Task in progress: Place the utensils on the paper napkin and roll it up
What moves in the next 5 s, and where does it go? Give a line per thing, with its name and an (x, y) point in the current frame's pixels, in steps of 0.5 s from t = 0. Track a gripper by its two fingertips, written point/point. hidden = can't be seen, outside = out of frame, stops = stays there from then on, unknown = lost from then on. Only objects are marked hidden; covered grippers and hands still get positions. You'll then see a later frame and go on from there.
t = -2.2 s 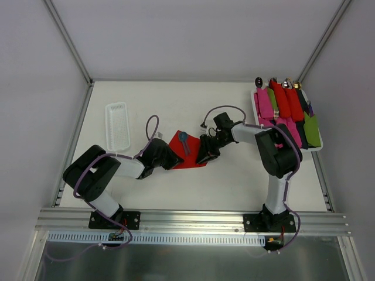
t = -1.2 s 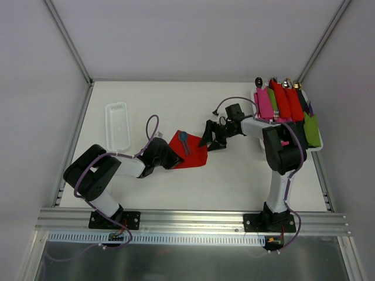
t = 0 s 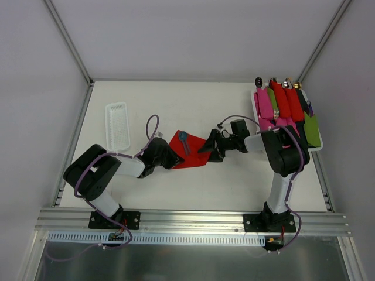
red paper napkin: (185, 152) (185, 152) (185, 152) (183, 152) (180, 152) stops
robot's left gripper: (184, 160)/(184, 160) (183, 160)/(184, 160) (183, 160)/(184, 160) (183, 160)/(184, 160) (183, 160)/(184, 160) (183, 160)/(184, 160) (178, 163)/(179, 162) (170, 150)/(172, 148) (185, 138)/(186, 137) (187, 138)/(188, 138) (184, 148)/(185, 148)
robot's right gripper: (198, 152)/(203, 160) (200, 147)/(205, 152) (201, 150)/(202, 150) (194, 152)/(194, 152) (187, 155)/(187, 155) (185, 157)/(186, 157) (179, 151)/(185, 157) stops

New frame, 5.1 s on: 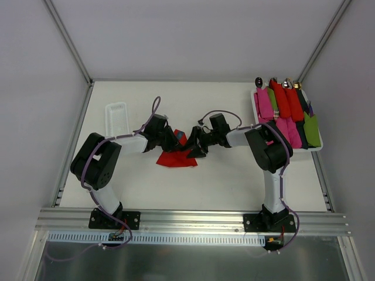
red paper napkin: (178, 151) (178, 151) (178, 151) (178, 152) (178, 154) (178, 156) (180, 159) (182, 160) stops
blue utensils: (179, 142) (179, 142) (179, 142) (179, 143) (179, 146) (180, 148) (182, 150) (186, 151) (187, 152) (187, 152) hidden
robot's left gripper: (184, 148)/(184, 148) (181, 154)/(182, 154) (181, 155)/(182, 155) (182, 156)/(182, 156) (182, 159)/(183, 159) stops
robot's right gripper: (181, 151)/(186, 157) (181, 151)/(186, 157) (184, 143)/(186, 145) (183, 135)/(184, 136) (180, 150)/(181, 151) (182, 152)/(182, 152) (186, 158)/(186, 158) (187, 156)/(188, 156) (182, 152)/(183, 152) (185, 155)/(186, 155) (185, 158)/(185, 158)

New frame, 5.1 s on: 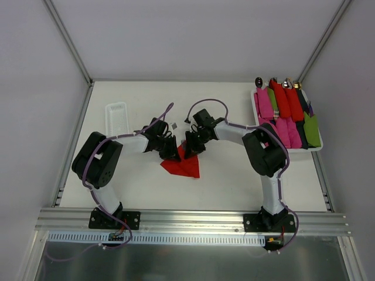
robot's left gripper: (180, 160)/(181, 160) (183, 155)/(185, 155) (188, 163)/(189, 163) (189, 163)/(189, 163) (189, 163)/(190, 163) (189, 163)/(190, 163) (189, 162)/(189, 162) stops
robot's right gripper: (185, 158)/(186, 158) (186, 158)/(186, 158) (186, 158)/(186, 158) (187, 149)/(188, 149) (187, 147)/(187, 147) (189, 150)/(190, 150) (189, 141)/(191, 141) (189, 153)/(191, 154) (189, 153)/(192, 154) (194, 152)/(197, 152) (192, 152)/(194, 152)

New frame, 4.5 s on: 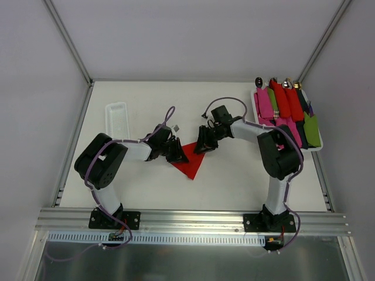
robot's right gripper: (194, 152)/(197, 152) (192, 152)/(194, 152) (193, 160)/(194, 160) (193, 158)/(194, 158) (197, 140)/(204, 139) (199, 153)/(205, 152) (196, 154)/(199, 153) (197, 154)/(197, 154) (195, 153)/(196, 153) (198, 160)/(198, 160) (197, 161)/(197, 161)

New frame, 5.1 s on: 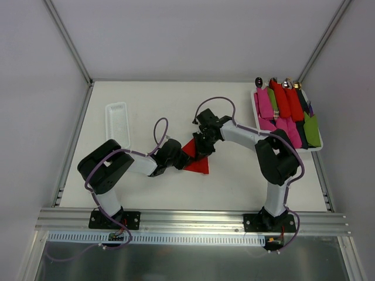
robot's left gripper: (193, 161)/(193, 161) (193, 161)/(193, 161) (193, 161)/(193, 161) (195, 159)/(195, 159) (195, 159)/(195, 158) (195, 159)/(195, 158) (193, 159)/(194, 158) (193, 159)/(193, 159) (185, 160)/(188, 158) (164, 157)/(170, 152) (177, 148)/(182, 144)
robot's right gripper: (196, 160)/(196, 160) (198, 171)/(198, 171) (196, 160)/(197, 160) (196, 146)/(197, 146) (202, 153)/(203, 153) (199, 150)/(200, 150) stops

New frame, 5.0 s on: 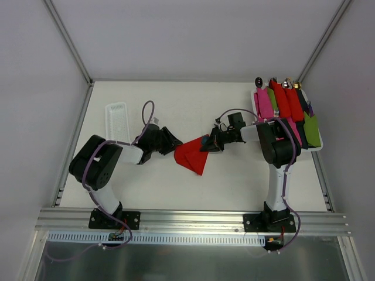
robot's left gripper: (176, 148)/(181, 144) (183, 149)/(187, 146) (178, 154)/(183, 150) (176, 153)/(177, 152) (180, 149)/(180, 149) (195, 150)/(195, 150) (201, 152)/(201, 151) (198, 144)/(199, 144) (200, 150)/(201, 149) (192, 152)/(197, 150) (186, 153)/(189, 151)

